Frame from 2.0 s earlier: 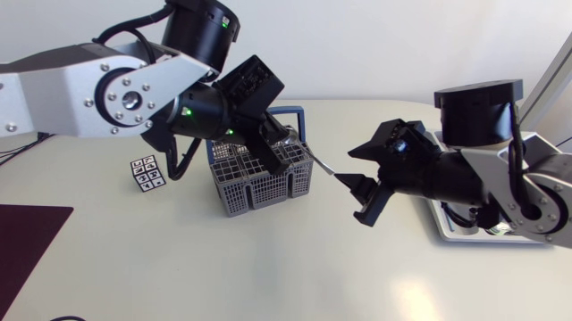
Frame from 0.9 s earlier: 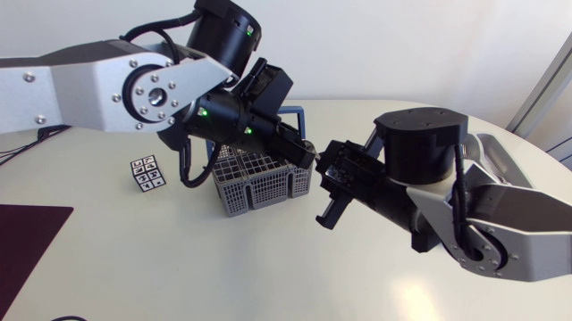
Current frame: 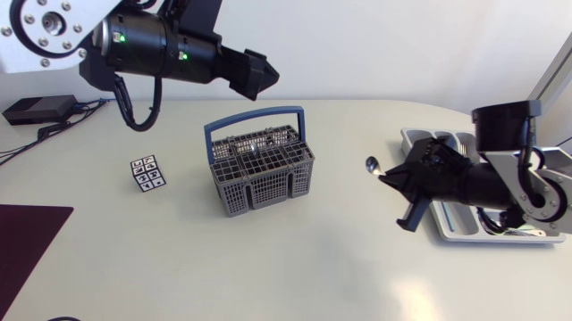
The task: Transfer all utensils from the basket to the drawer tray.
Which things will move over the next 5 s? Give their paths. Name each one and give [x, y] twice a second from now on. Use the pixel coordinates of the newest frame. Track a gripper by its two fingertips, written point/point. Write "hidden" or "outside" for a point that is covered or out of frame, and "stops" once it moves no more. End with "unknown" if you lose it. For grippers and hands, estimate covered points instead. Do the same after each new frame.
small metal spoon: [386, 177] [473, 195] [490, 206] [500, 212] stops
robot's left gripper: [263, 71]/[263, 71] [261, 122]/[261, 123] [251, 140]/[284, 151] [247, 141]/[280, 149] [240, 145]/[273, 151] [244, 145]/[277, 152] [248, 146]/[281, 154] stops
robot's right gripper: [379, 179]/[379, 179] [463, 200]/[463, 200] [501, 220]/[501, 217] [506, 207]/[510, 191] [488, 216]/[493, 197] [481, 215]/[487, 197] [506, 229]/[513, 212] [490, 220]/[499, 207] [490, 217]/[495, 211] [486, 216]/[490, 211] [490, 213]/[491, 213]

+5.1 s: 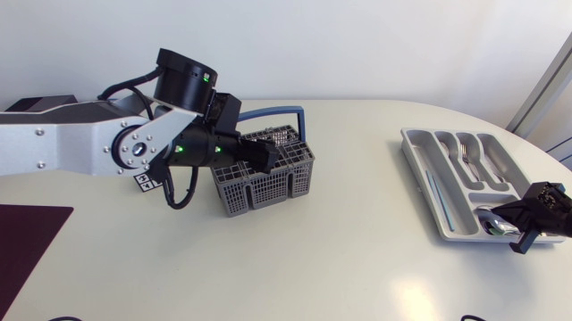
small metal spoon: [501, 215] [515, 215] [521, 229] [515, 231] stops
small metal spoon: hidden hidden hidden hidden hidden hidden hidden hidden hidden [264, 138] [294, 150]
robot's left gripper: [249, 148]/[282, 156] [249, 148]/[282, 156] [249, 148]/[283, 156] [250, 148]/[283, 157] [236, 129]/[270, 135] [246, 139]/[274, 144] [251, 144]/[271, 147] [257, 145]/[266, 146] [262, 140]/[262, 140] [265, 107]/[265, 107] [300, 118]/[300, 118]
robot's right gripper: [490, 214]/[490, 214] [505, 215]/[505, 215] [513, 227]/[513, 227] [515, 222]/[520, 203] [469, 210]/[480, 191] [442, 215]/[454, 197] [435, 219]/[447, 201] [434, 220]/[445, 202] [434, 220]/[445, 202] [434, 217]/[446, 199] [418, 215]/[428, 195]

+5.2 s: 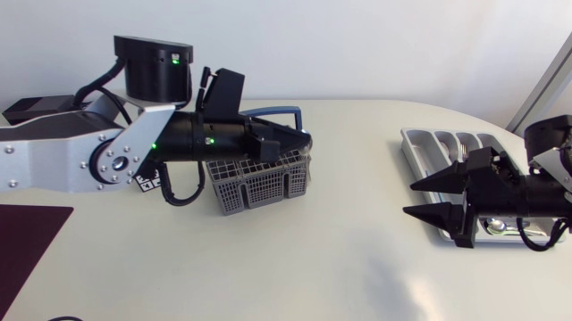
small metal spoon: [307, 155] [320, 179] [331, 198] [331, 203] [369, 200] [463, 198] [513, 212] [523, 230] stops
robot's left gripper: [312, 138]/[312, 138] [334, 176]/[334, 176] [338, 182]/[339, 182] [339, 183]/[339, 183] [315, 132]/[338, 143] [250, 122]/[282, 134] [235, 128]/[268, 142] [200, 121]/[235, 134] [165, 137]/[200, 145] [169, 163]/[200, 170] [189, 168]/[215, 175]
robot's right gripper: [402, 213]/[409, 189] [342, 220]/[345, 191] [330, 216]/[331, 200] [325, 212]/[325, 209] [343, 216]/[343, 216] [464, 195]/[464, 195] [521, 218]/[521, 218] [514, 236]/[524, 219] [458, 199]/[475, 167] [350, 169]/[367, 146] [310, 157]/[313, 154]

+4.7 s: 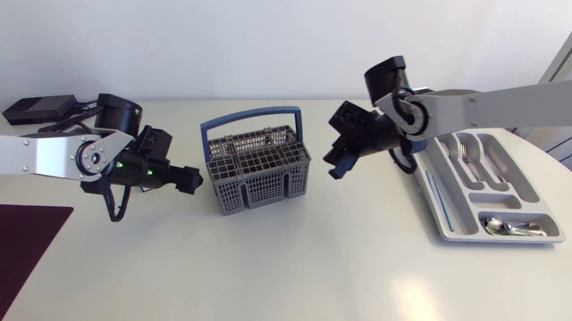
gray cutlery basket with blue handle: [256, 165] [260, 161] [277, 173] [282, 174] stops
robot's left gripper: [176, 174]/[205, 181] [192, 165]/[218, 172] [206, 166]/[231, 175] [210, 164]/[235, 174] [208, 163]/[234, 174] [201, 155]/[230, 165] [160, 131]/[196, 141] [102, 127]/[149, 141] [81, 155]/[132, 169] [77, 188]/[127, 195] [71, 194]/[121, 197]
robot's right gripper: [325, 161]/[335, 148] [309, 158]/[311, 157] [326, 185]/[327, 184] [331, 186]/[332, 186] [329, 179]/[329, 178] [334, 183]/[336, 180] [361, 179]/[385, 154] [422, 163]/[464, 138] [444, 183]/[496, 161] [447, 194]/[501, 185] [448, 199]/[499, 198]

